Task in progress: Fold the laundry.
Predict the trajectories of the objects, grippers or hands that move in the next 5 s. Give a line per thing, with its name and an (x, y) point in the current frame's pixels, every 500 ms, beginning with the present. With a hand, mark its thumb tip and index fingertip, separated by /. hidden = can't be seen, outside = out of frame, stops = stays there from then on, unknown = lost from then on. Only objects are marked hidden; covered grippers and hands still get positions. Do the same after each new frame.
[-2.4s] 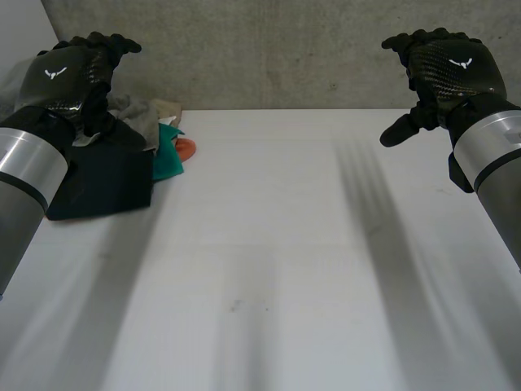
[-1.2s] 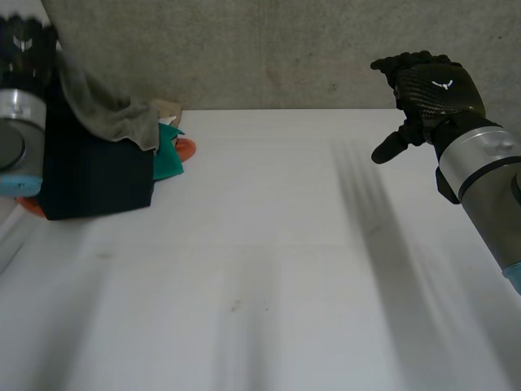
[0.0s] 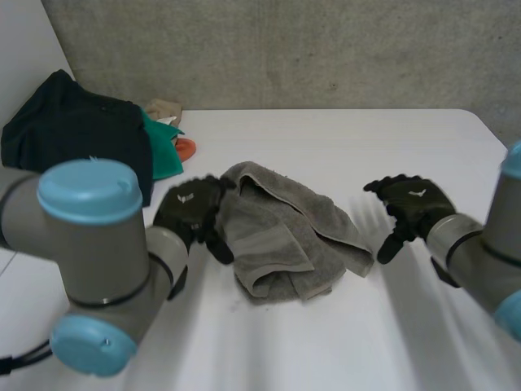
grey towel: (291, 232) (289, 231) (296, 212) (322, 61) (295, 171) (297, 186) (297, 168) (313, 191) (307, 126) (302, 179) (302, 235)
left robot hand: (230, 261)/(235, 185) (249, 254)/(255, 209) (161, 173)/(169, 143) outside (171, 205)/(177, 173) (182, 226)/(192, 192) (120, 162)/(130, 130) (148, 156)/(157, 129) (154, 119)/(162, 93) (143, 223)/(159, 191) (142, 279)/(164, 235)
right robot hand: (381, 261)/(365, 188) (357, 245)/(345, 208) (441, 173)/(428, 153) outside (414, 195)/(399, 163) (408, 217)/(392, 185) (480, 176)/(459, 149) (487, 163)/(469, 140) (465, 128)/(453, 101) (471, 209)/(448, 182) (471, 256)/(442, 220)

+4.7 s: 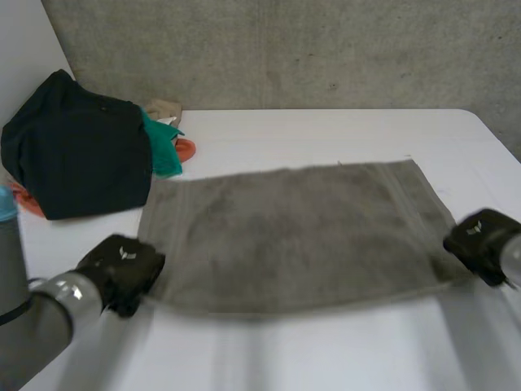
grey towel: (303, 238) (302, 234) (301, 230) (320, 229) (331, 233) (313, 239) (309, 241) (303, 244) (278, 248) stops
left robot hand: (137, 305)/(160, 269) (146, 262)/(168, 212) (155, 219)/(176, 155) (164, 210)/(183, 139) (171, 221)/(188, 148) (172, 225)/(190, 150) (187, 230)/(208, 152) (206, 222)/(227, 141) (217, 209)/(239, 125) (251, 219)/(288, 135) (284, 229)/(337, 145)
right robot hand: (480, 275)/(450, 248) (465, 244)/(437, 202) (449, 212)/(424, 155) (479, 209)/(462, 164) (477, 223)/(461, 188) (383, 234)/(350, 178) (361, 237)/(327, 183) (358, 243)/(326, 201) (281, 267)/(239, 208) (295, 278)/(266, 214) (310, 290)/(294, 220)

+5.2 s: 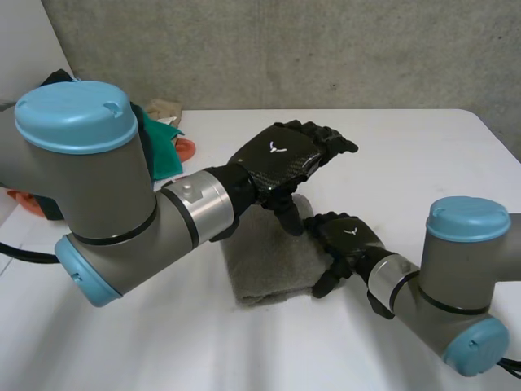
grey towel: (278, 248) (369, 202) (460, 155) (467, 163) stops
dark navy shorts: (81, 149) (81, 149) (81, 149) (81, 149) (81, 149) (84, 138) (178, 189) (240, 229) (244, 230) (248, 221) (248, 223)
left robot hand: (298, 233)/(357, 149) (303, 229)/(364, 143) (308, 226)/(372, 136) (298, 214)/(354, 122) (161, 141)/(195, 71) (96, 106)/(112, 65) (214, 156)/(238, 104) (231, 201)/(261, 136) (252, 235)/(276, 167) (276, 209)/(292, 162) (246, 226)/(259, 178)
right robot hand: (316, 294)/(304, 222) (402, 231)/(398, 182) (488, 167)/(493, 143) (497, 168)/(507, 110) (430, 189)/(405, 115) (404, 237)/(363, 165) (424, 239)/(390, 165) (416, 244)/(384, 169) (366, 245)/(334, 179) (348, 208)/(325, 171) (344, 211)/(318, 175)

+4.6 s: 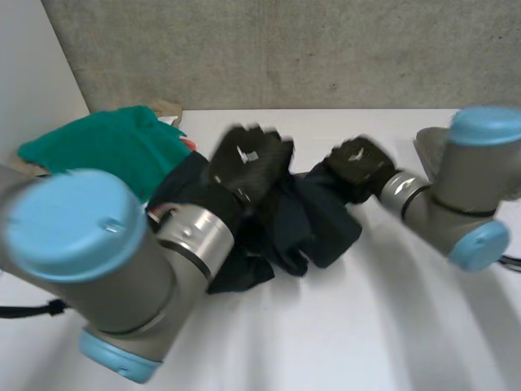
dark navy shorts: (248, 218) (248, 224) (247, 229) (247, 235) (220, 122) (241, 116) (262, 167) (256, 200) (256, 200) (265, 191) (282, 223)
left robot hand: (277, 200)/(291, 159) (238, 232)/(251, 183) (199, 265)/(211, 208) (160, 298)/(171, 232) (49, 70)/(61, 49) outside (155, 69)/(168, 26) (163, 122)/(180, 41) (217, 300)/(233, 236) (194, 259)/(204, 224) (208, 217)/(220, 185)
right robot hand: (346, 200)/(326, 169) (344, 214)/(316, 176) (342, 229)/(306, 182) (339, 244)/(296, 189) (373, 64)/(356, 39) outside (368, 104)/(357, 59) (392, 163)/(372, 96) (360, 247)/(339, 204) (376, 232)/(357, 200) (384, 226)/(365, 198)

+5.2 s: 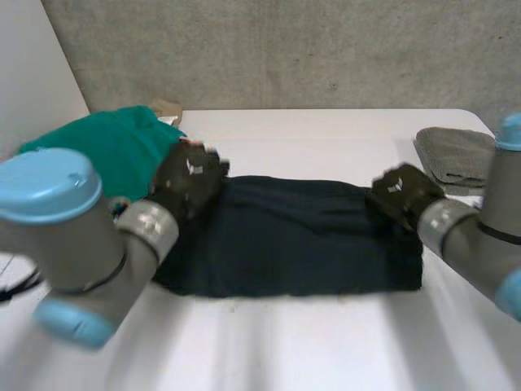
dark navy shorts: (289, 236) (282, 212) (281, 215) (281, 215) (293, 217) (329, 221) (282, 227) (282, 231) (273, 234) (273, 234) (287, 205)
left robot hand: (213, 200)/(226, 169) (208, 176)/(223, 133) (210, 204)/(230, 135) (208, 200)/(230, 129) (209, 208)/(236, 134) (205, 206)/(229, 123) (213, 194)/(234, 108) (269, 206)/(290, 126) (239, 242)/(257, 193) (266, 220)/(307, 150) (279, 196)/(333, 109)
right robot hand: (387, 224)/(369, 198) (368, 204)/(352, 169) (374, 247)/(358, 197) (414, 247)/(392, 193) (390, 245)/(376, 205) (401, 227)/(383, 193) (256, 243)/(229, 202) (345, 202)/(336, 129) (312, 253)/(304, 197) (296, 260)/(284, 214) (304, 229)/(291, 185)

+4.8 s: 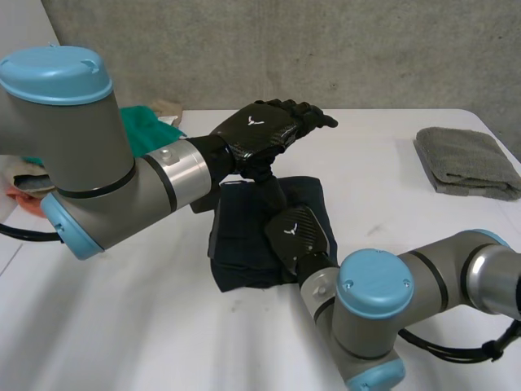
dark navy shorts: (273, 233) (309, 163) (471, 118) (476, 147) stops
green towel: (112, 157) (112, 157) (112, 157) (112, 157) (112, 157) (113, 154) (154, 148) (301, 187) (317, 242) (315, 212) (320, 209)
left robot hand: (282, 207)/(337, 124) (275, 181)/(328, 88) (277, 168)/(332, 72) (300, 182)/(361, 84) (267, 154)/(324, 47) (92, 144)/(111, 86) (139, 128)/(148, 97) (278, 135)/(290, 90) (261, 197)/(281, 131) (236, 170)/(250, 128) (241, 182)/(254, 141)
right robot hand: (287, 265)/(273, 224) (330, 175)/(317, 126) (505, 130)/(498, 90) outside outside (381, 207)/(349, 135) (394, 235)/(362, 165) (425, 221)/(400, 145) (428, 234)/(407, 163) (415, 191)/(399, 147) (409, 168)/(397, 142)

